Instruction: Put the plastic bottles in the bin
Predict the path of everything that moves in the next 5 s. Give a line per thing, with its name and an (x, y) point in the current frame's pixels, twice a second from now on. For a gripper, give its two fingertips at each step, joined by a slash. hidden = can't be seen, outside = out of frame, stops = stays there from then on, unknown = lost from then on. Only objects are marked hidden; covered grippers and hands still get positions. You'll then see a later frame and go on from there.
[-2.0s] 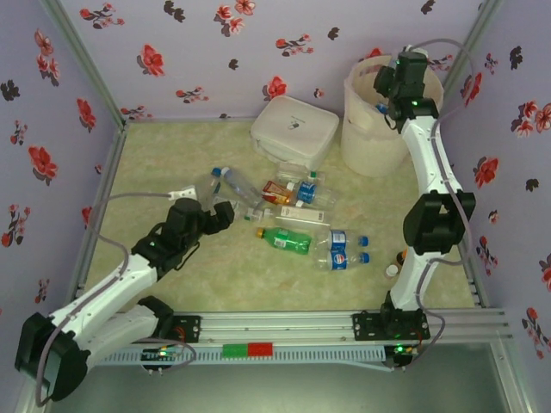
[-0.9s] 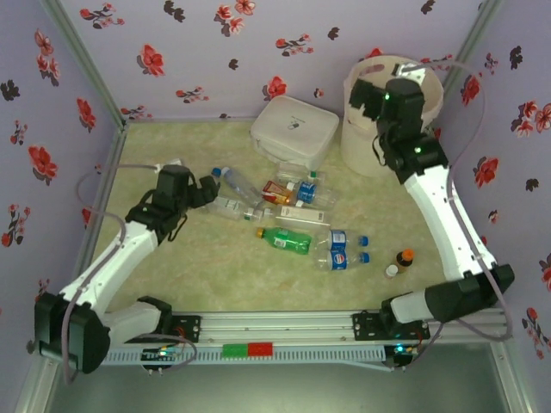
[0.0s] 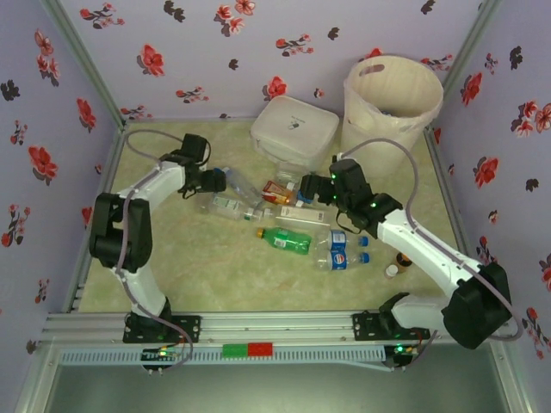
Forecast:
clear bottle with blue cap: (212, 187) (211, 187) (205, 185) (214, 154) (265, 167) (285, 170) (288, 173) (335, 135) (381, 97) (395, 89) (390, 100)
robot's left gripper: (192, 187)/(219, 185) (197, 194)/(219, 193) (201, 196)/(210, 196) (198, 164)/(209, 163) (259, 180)/(268, 182) (280, 182)/(288, 186) (282, 183)/(292, 189) (270, 182)/(294, 195) (227, 194)/(257, 197) (224, 202)/(253, 202) (232, 194)/(261, 193)
robot's right gripper: (308, 182)/(338, 187) (308, 189)/(338, 193) (310, 189)/(340, 192) (300, 186)/(328, 185) (297, 150)/(319, 149) (292, 145)/(306, 147) (289, 146)/(295, 147) (312, 125)/(317, 127) (413, 36)/(421, 41) (411, 59)/(419, 63) (383, 70)/(412, 80)

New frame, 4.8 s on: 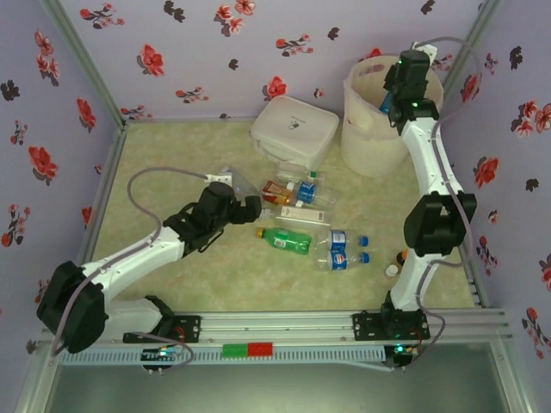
clear bottle with blue cap: (390, 100) hidden (387, 116) (387, 116) (387, 116) (387, 116) (387, 116) (387, 116) (387, 116) hidden hidden
clear Pepsi bottle: (341, 260) (341, 260) (341, 260) (341, 260) (341, 260) (340, 260) (341, 260) (344, 262) (350, 234) (366, 165) (388, 98)
robot's left gripper: (226, 201)/(255, 200) (236, 188)/(266, 186) (242, 180)/(272, 178) (227, 198)/(256, 196) (227, 202)/(255, 198) (221, 210)/(248, 204) (216, 213)/(243, 207) (216, 213)/(243, 207) (206, 207)/(232, 199) (203, 201)/(229, 192) (207, 198)/(233, 190)
robot's right gripper: (402, 70)/(411, 74) (382, 63)/(415, 74) (342, 106)/(375, 113) (320, 201)/(348, 210) (332, 237)/(354, 255) (334, 255)/(349, 278) (330, 249)/(341, 270) (336, 251)/(346, 267) (343, 244)/(353, 256) (343, 177)/(357, 183) (383, 90)/(395, 98)

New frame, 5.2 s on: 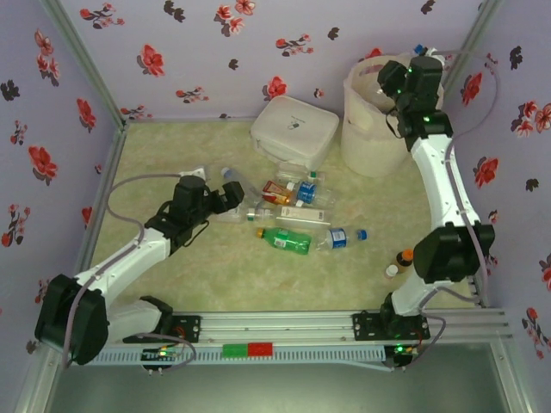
clear Pepsi bottle: (397, 76) (402, 66) (389, 99) (383, 113) stops
clear bottle with green neck band: (235, 212) (235, 212) (235, 212) (235, 212) (234, 212) (233, 214) (231, 216) (227, 213) (220, 209) (238, 190) (290, 175)
robot's left gripper: (213, 196)/(238, 187) (226, 193)/(251, 185) (227, 188)/(252, 181) (229, 188)/(254, 180) (224, 209)/(246, 196) (220, 235)/(233, 209) (239, 221)/(243, 193) (233, 223)/(239, 198) (220, 220)/(225, 205) (236, 190)/(248, 178) (288, 180)/(303, 175)
robot's right gripper: (390, 68)/(400, 77) (393, 60)/(402, 69) (379, 60)/(401, 81) (372, 85)/(401, 100) (325, 166)/(353, 173) (311, 189)/(338, 192) (318, 186)/(347, 189) (319, 188)/(348, 192) (312, 195)/(339, 197) (298, 200)/(322, 198) (293, 204)/(312, 198)

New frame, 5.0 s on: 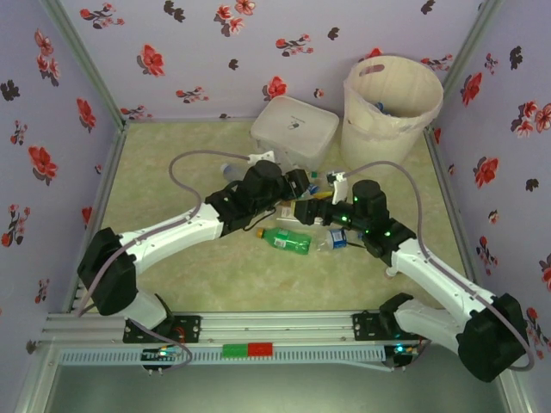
clear bottle with green neck band: (294, 174) (296, 176) (298, 174) (327, 141) (369, 95) (371, 100) hidden hidden hidden hidden hidden
robot's left gripper: (289, 181)/(304, 176) (295, 185)/(309, 180) (290, 188)/(311, 181) (222, 177)/(243, 163) (210, 200)/(233, 185) (210, 201)/(234, 187) (213, 199)/(236, 185) (219, 197)/(243, 183) (227, 190)/(249, 173) (228, 191)/(247, 175) (226, 192)/(237, 182)
robot's right gripper: (293, 203)/(313, 197) (298, 204)/(310, 200) (298, 205)/(305, 201) (321, 170)/(331, 169) (382, 102)/(393, 106) (379, 95)/(404, 105) (382, 91)/(413, 103) (329, 165)/(357, 169) (302, 197)/(328, 198) (305, 192)/(331, 193) (305, 192)/(331, 193)

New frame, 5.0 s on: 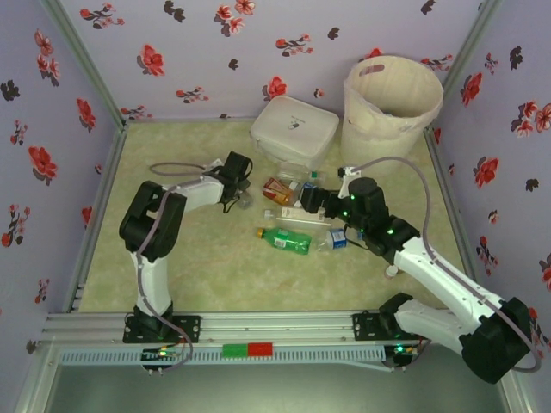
bluish bottle with white cap: (235, 185) (236, 182) (240, 184) (245, 183) (249, 180) (304, 140) (359, 94) (370, 96) (372, 99) (370, 103) (370, 103)
robot's left gripper: (228, 191)/(239, 181) (224, 172)/(236, 162) (238, 188)/(248, 179) (246, 187)/(255, 178) (238, 191)/(253, 174) (200, 199)/(218, 181) (227, 215)/(250, 203) (236, 214)/(260, 204) (236, 211)/(260, 201) (221, 201)/(244, 189) (215, 202)/(236, 187)
robot's right gripper: (306, 191)/(333, 192) (275, 204)/(296, 199) (242, 209)/(258, 202) (242, 211)/(251, 208) (248, 208)/(256, 205) (295, 164)/(307, 161) (365, 102)/(377, 107) (370, 80)/(390, 96) (373, 90)/(396, 106) (326, 174)/(355, 177) (281, 247)/(306, 233)

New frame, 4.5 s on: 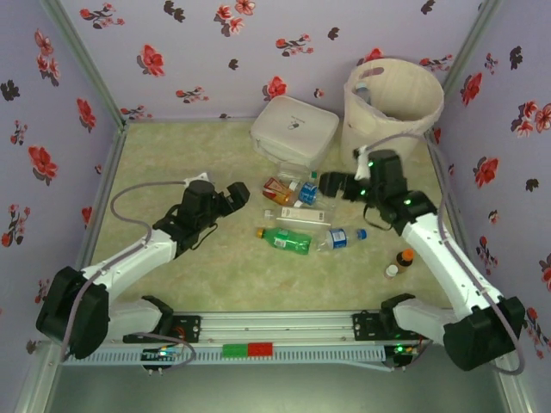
green bottle with yellow cap: (286, 240) (285, 241) (283, 242) (280, 246) (284, 222) (316, 141) (392, 64) (394, 81) (387, 103) stops
robot's left gripper: (221, 201)/(244, 188) (214, 202)/(235, 187) (206, 209)/(225, 192) (206, 209)/(225, 192) (204, 208)/(223, 191) (207, 206)/(228, 192) (207, 214)/(231, 204) (210, 218)/(234, 208) (219, 208)/(244, 202) (229, 205)/(254, 200) (229, 204)/(254, 200)
robot's right gripper: (323, 180)/(352, 182) (281, 248)/(305, 233) (279, 254)/(297, 234) (284, 256)/(292, 241) (275, 238)/(285, 226) (318, 129)/(334, 125) (384, 73)/(400, 76) (385, 88)/(406, 94) (391, 76)/(424, 88) (353, 114)/(390, 122) (330, 200)/(362, 208)

